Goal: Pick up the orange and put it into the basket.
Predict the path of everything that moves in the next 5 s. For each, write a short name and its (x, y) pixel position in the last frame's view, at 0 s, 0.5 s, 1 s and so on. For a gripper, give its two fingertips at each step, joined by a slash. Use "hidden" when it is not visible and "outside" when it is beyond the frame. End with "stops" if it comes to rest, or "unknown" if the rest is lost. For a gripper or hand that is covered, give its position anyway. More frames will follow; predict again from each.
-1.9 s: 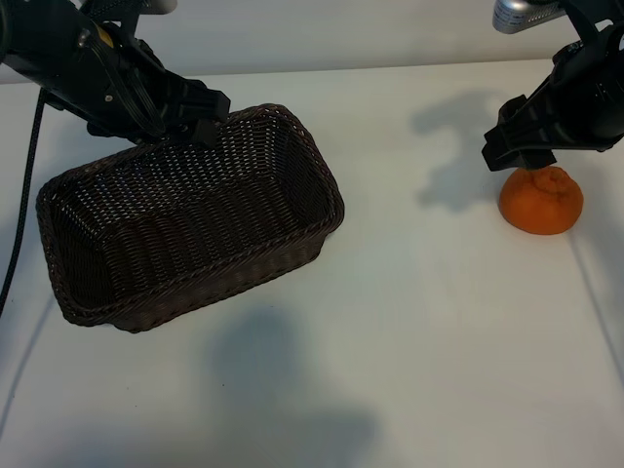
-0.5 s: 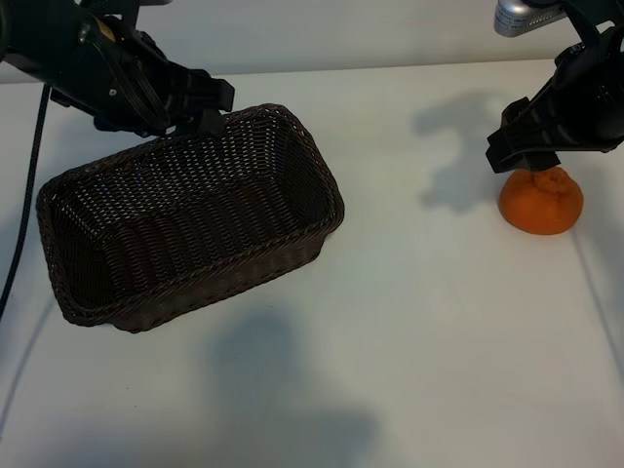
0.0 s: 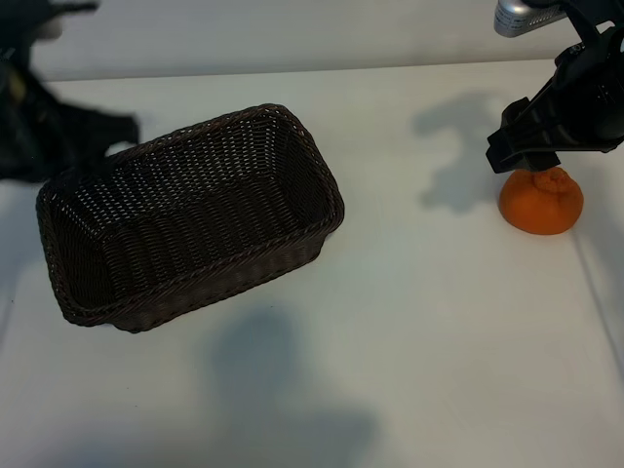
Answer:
dark brown wicker basket: (190, 216) (190, 216) (190, 216) (190, 216) (190, 216) (190, 216) (190, 216) (194, 218) (204, 222) (185, 204) (192, 156)
robot's left gripper: (43, 166)/(103, 162) (25, 232)/(83, 216) (6, 256)/(64, 237) (8, 275)/(61, 253) (42, 264)/(90, 243) (54, 275)/(101, 255) (70, 286)/(115, 264) (77, 282)/(109, 267) (91, 282)/(122, 268) (66, 246)/(78, 240) (69, 209)/(79, 203)
robot's right gripper: (498, 160)/(546, 141) (498, 162)/(546, 143) (499, 163)/(547, 144) (499, 165)/(547, 146) (500, 168)/(548, 148) (501, 171)/(549, 152) stops

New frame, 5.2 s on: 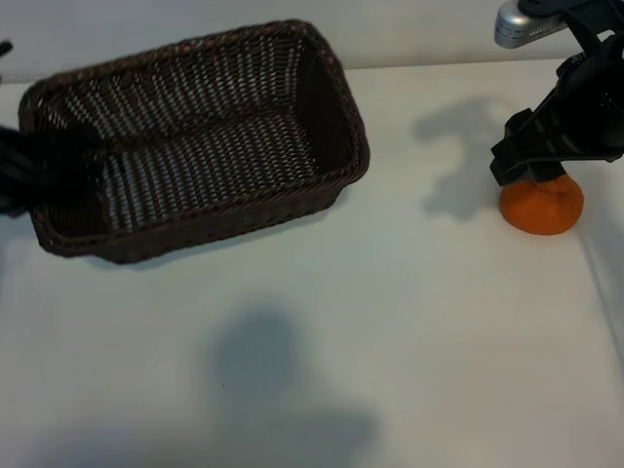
dark brown wicker basket: (195, 140) (229, 113) (299, 136) (310, 153) (326, 173) (329, 170) stops
robot's left gripper: (71, 186)/(82, 181) (106, 140)/(117, 136) (189, 154)/(199, 151) (199, 169)/(209, 167) (225, 186)/(235, 184) (226, 183)/(236, 181) (225, 180)/(237, 177) (210, 182)/(254, 171) (183, 147)/(231, 136) (99, 139)/(148, 126) outside

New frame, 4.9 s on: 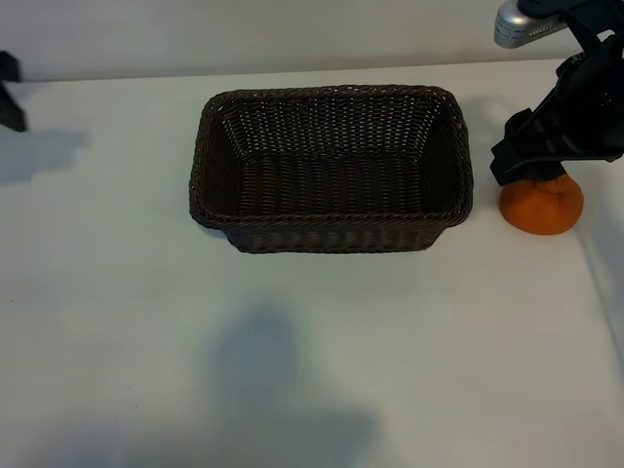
robot's left gripper: outside/(15, 118) outside outside outside outside outside outside outside outside stops
robot's right gripper: (502, 173)/(550, 153) (502, 173)/(550, 153) (502, 173)/(550, 153) (502, 173)/(550, 153) (502, 174)/(550, 154) (502, 174)/(550, 154) (502, 174)/(550, 154) (503, 174)/(550, 154) (536, 151)/(592, 139) (509, 185)/(558, 178) (534, 182)/(585, 180)

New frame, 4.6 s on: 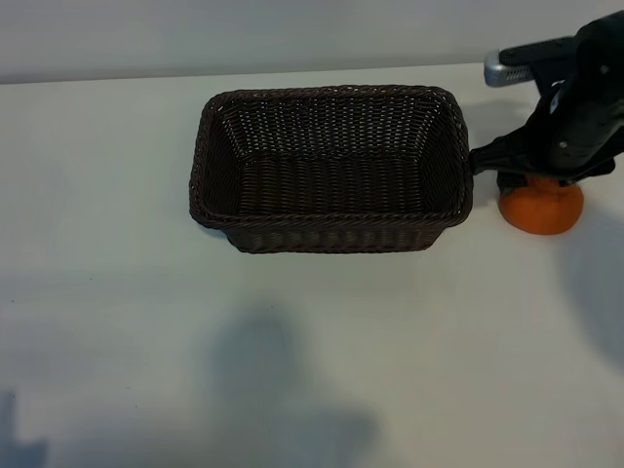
orange: (541, 200) (541, 200) (541, 200) (546, 194) (555, 183) (562, 168) (494, 133) (420, 138) (400, 167) (398, 185) (397, 187)
robot's right gripper: (508, 189)/(557, 182) (536, 181)/(586, 180) (525, 192)/(573, 190) (543, 196)/(550, 196) (561, 175)/(568, 175) (577, 149)/(584, 148) (505, 113)/(511, 111) (422, 116)/(429, 114) (400, 154)/(406, 152) (394, 175)/(408, 170) (382, 185)/(424, 171)

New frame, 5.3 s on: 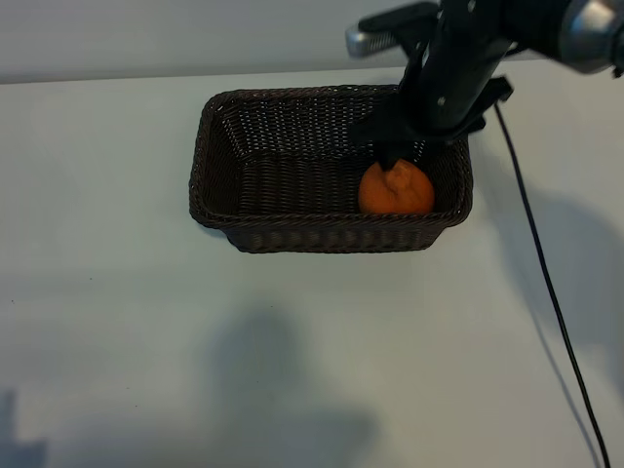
robot's right gripper: (385, 165)/(428, 150) (454, 110)/(502, 99) (600, 87)/outside outside outside outside outside outside outside outside outside

